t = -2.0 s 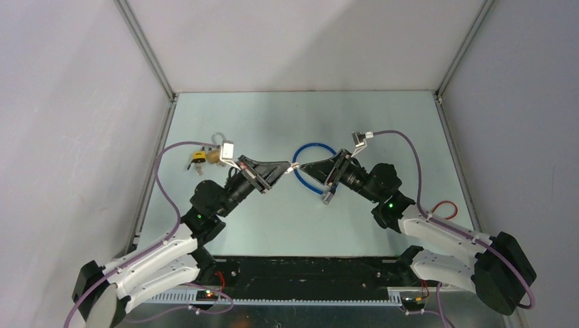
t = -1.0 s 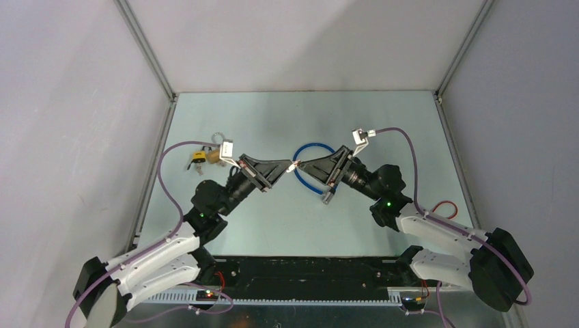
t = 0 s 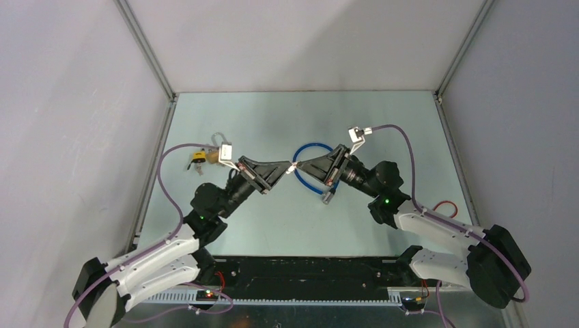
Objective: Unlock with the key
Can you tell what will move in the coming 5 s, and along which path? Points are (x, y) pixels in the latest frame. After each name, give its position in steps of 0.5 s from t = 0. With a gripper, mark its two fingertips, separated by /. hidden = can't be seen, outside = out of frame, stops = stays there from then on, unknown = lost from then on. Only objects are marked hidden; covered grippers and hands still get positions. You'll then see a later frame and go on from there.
small silver keys on a ring: (292, 168) (304, 170) (308, 180) (312, 185) (312, 186) (313, 186) (312, 187) (299, 184) (292, 195) stops
robot's left gripper: (289, 161)/(289, 161) (271, 159)/(277, 159) (292, 159)/(303, 169) (310, 174)/(313, 179) (312, 177)/(314, 179) (313, 178)/(315, 180) (314, 180)/(314, 180) (300, 179)/(300, 179) (291, 191)/(291, 191) stops
robot's right gripper: (298, 163)/(298, 163) (312, 163)/(312, 163) (315, 168)/(315, 168) (317, 175)/(317, 175) (318, 175)/(318, 175) (318, 175)/(318, 175) (318, 174)/(318, 174) (322, 163)/(332, 161) (328, 174)/(351, 180) (326, 182)/(342, 187) (327, 191)/(337, 194)

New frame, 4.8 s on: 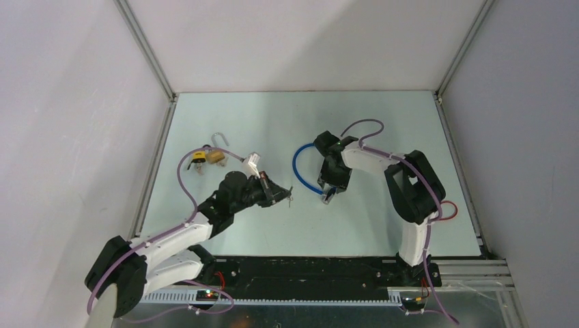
small silver keys on a ring: (289, 197) (292, 201) (304, 197) stops
blue cable lock: (317, 170) (313, 169) (312, 152) (304, 152) (302, 151) stops
robot's left gripper: (289, 192)/(289, 192) (291, 196)/(291, 196) (304, 194)/(304, 194) (309, 193)/(309, 193) (309, 192)/(309, 192) (308, 189)/(308, 189) (308, 189)/(308, 189) (309, 188)/(309, 188) (308, 187)/(308, 187) (308, 187)/(308, 187) (306, 192)/(306, 192)
robot's right gripper: (325, 187)/(337, 191) (329, 191)/(330, 191) (325, 172)/(327, 174) (319, 172)/(321, 174) (317, 171)/(320, 173) (318, 171)/(320, 173) (317, 171)/(319, 174) (317, 170)/(319, 172) (317, 169)/(320, 171) (314, 173)/(317, 174) (313, 178)/(316, 180)

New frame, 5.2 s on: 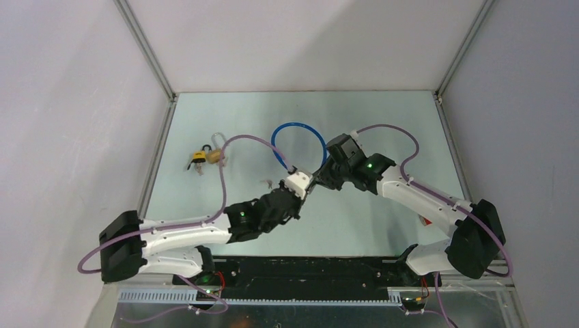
small silver keys on a ring: (306, 193) (309, 200) (314, 204) (315, 201) (312, 202) (312, 204) (325, 196) (313, 172) (311, 163) (320, 166) (320, 166)
blue cable lock: (299, 153) (298, 163) (304, 163) (304, 159) (300, 157) (295, 157) (290, 152) (274, 145) stops
robot's left gripper: (305, 193)/(305, 193) (307, 197)/(310, 201) (283, 174)/(306, 190) (285, 169)/(304, 171) (303, 170)/(303, 170) (284, 167)/(284, 167) (247, 153)/(256, 144) (220, 158)/(238, 146) (193, 160)/(218, 152) (157, 172)/(186, 164) (126, 192)/(155, 177)
robot's right gripper: (313, 179)/(315, 181) (315, 184)/(318, 186) (322, 182)/(325, 184) (323, 179)/(325, 181) (320, 179)/(323, 181) (325, 178)/(328, 180) (330, 171)/(332, 172) (308, 146)/(311, 147) (303, 134)/(319, 140) (360, 119)/(385, 129) (434, 155)/(463, 170)

